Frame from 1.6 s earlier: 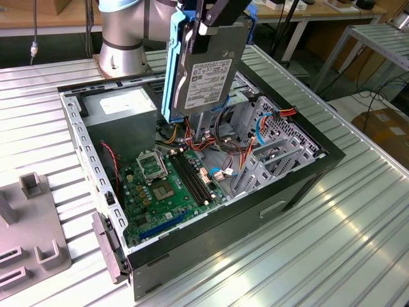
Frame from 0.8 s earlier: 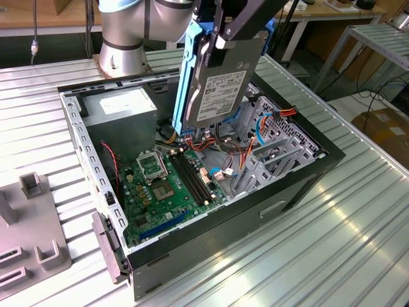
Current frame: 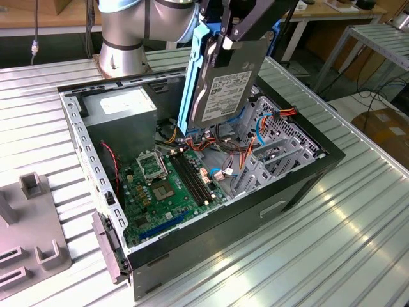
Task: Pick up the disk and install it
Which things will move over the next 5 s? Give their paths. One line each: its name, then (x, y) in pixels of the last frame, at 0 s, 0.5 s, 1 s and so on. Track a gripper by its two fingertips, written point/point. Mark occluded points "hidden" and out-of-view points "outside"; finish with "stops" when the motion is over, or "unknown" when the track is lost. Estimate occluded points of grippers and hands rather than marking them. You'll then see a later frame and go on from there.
hard disk in blue caddy: (226, 78) (229, 80) (233, 82) (240, 82) (245, 82) (245, 82) (245, 82) (250, 86) (255, 89) (261, 90) (268, 91)
gripper: (209, 52)/(222, 65) (210, 52)/(222, 65) (216, 56)/(229, 69) (228, 56)/(241, 69) (231, 56)/(244, 69) (231, 56)/(244, 69) (231, 56)/(244, 69) (235, 60)/(248, 73) (242, 64)/(255, 77) (249, 65)/(262, 78) (257, 66)/(271, 78)

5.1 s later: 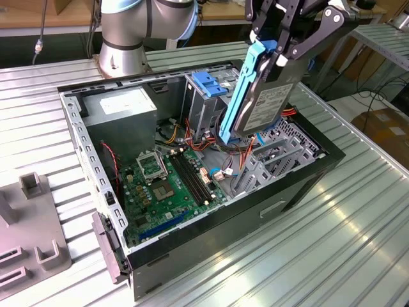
hard disk in blue caddy: (269, 91) (275, 94) (281, 97) (286, 100) (291, 100) (295, 101) (299, 102) (299, 105) (299, 109) (300, 113) (299, 114)
gripper: (258, 66)/(272, 79) (264, 67)/(278, 79) (270, 69)/(284, 81) (277, 74)/(291, 87) (282, 78)/(296, 91) (289, 78)/(303, 90) (298, 78)/(312, 90) (302, 82)/(315, 94) (299, 88)/(313, 99) (297, 92)/(310, 103) (297, 93)/(309, 104)

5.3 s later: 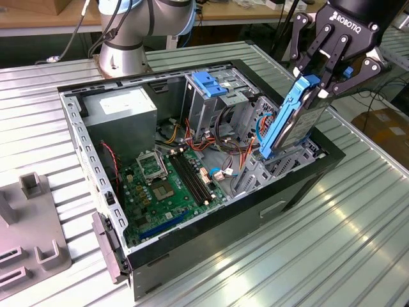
hard disk in blue caddy: (299, 114) (299, 114) (298, 114) (297, 114) (296, 115) (295, 116) (294, 117) (293, 117) (292, 119) stops
gripper: (297, 93)/(310, 104) (297, 93)/(310, 104) (297, 94)/(310, 105) (294, 94)/(306, 105) (293, 95)/(306, 106) (292, 96)/(304, 107) (291, 96)/(303, 107) (290, 98)/(302, 109) (289, 100)/(301, 111) stops

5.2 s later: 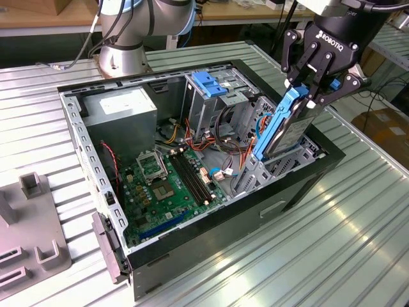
hard disk in blue caddy: (291, 121) (291, 121) (291, 122) (291, 122) (291, 122) (291, 122) (285, 134) (272, 154) (266, 162) stops
gripper: (288, 102)/(300, 113) (288, 103)/(300, 114) (289, 103)/(301, 113) (290, 102)/(301, 113) (290, 102)/(301, 113) (290, 102)/(301, 113) (289, 101)/(302, 114) (289, 100)/(303, 114) (289, 100)/(303, 114) (291, 104)/(300, 112) (295, 107)/(296, 108)

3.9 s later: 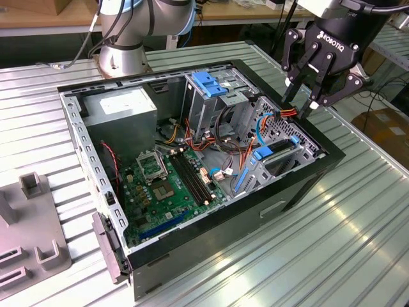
gripper: (289, 100)/(303, 114) (291, 103)/(301, 112) (294, 107)/(297, 109) (295, 107)/(296, 108) (295, 108)/(296, 108) (295, 108)/(296, 108) (297, 107)/(297, 108) (305, 105)/(306, 105) (311, 103)/(312, 104) (317, 102)/(318, 102) (319, 101)/(319, 102)

